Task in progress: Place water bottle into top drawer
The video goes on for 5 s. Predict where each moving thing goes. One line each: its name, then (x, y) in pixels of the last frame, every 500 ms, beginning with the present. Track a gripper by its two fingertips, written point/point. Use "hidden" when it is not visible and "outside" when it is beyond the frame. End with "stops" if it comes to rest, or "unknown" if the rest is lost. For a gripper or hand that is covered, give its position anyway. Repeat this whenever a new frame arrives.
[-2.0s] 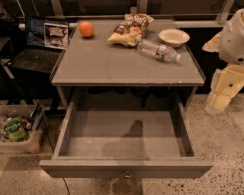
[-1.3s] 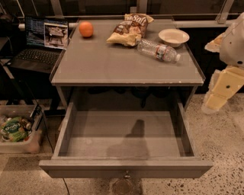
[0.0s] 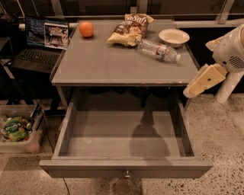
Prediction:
clear plastic water bottle: (158, 51) (158, 51) (158, 51) (158, 51) (158, 51) (158, 51) (158, 51) (158, 51) (154, 52) (149, 54) (148, 55)
robot gripper: (187, 94)/(192, 85) (181, 92)/(186, 82) (171, 84)/(177, 74) (164, 75)/(171, 64) (162, 67)/(169, 56) (160, 63)/(166, 51) (157, 65)/(163, 51) (155, 68)/(161, 53) (153, 69)/(160, 54) (153, 68)/(158, 55) (153, 67)/(158, 55)

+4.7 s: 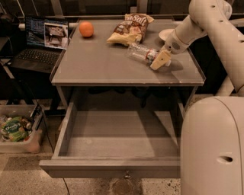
clear plastic water bottle: (148, 55) (148, 54) (148, 54) (150, 53) (161, 39) (171, 25) (173, 22) (174, 24) (177, 37) (182, 53) (186, 69)
robot gripper: (153, 68)/(158, 55) (154, 66)/(158, 55) (154, 66)/(158, 55) (156, 65)/(160, 54) (165, 56)/(170, 44) (174, 47)/(179, 34) (173, 46)/(181, 34) (174, 48)/(182, 36) (175, 60)/(184, 48) (178, 74)/(186, 63) (180, 88)/(189, 77)

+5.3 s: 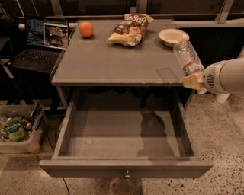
clear plastic water bottle: (190, 66) (187, 68) (180, 69) (176, 81) (172, 94) (170, 106) (164, 115) (159, 117) (156, 119) (154, 120) (153, 120)
robot gripper: (184, 83)/(191, 75) (182, 84)/(188, 76) (176, 85)/(182, 77) (171, 98)/(177, 90) (166, 112)/(172, 104) (164, 123)/(169, 116) (159, 132)/(165, 125) (155, 133)/(160, 127) (152, 133)/(157, 128) (150, 133)/(154, 128) (148, 133)/(153, 129)

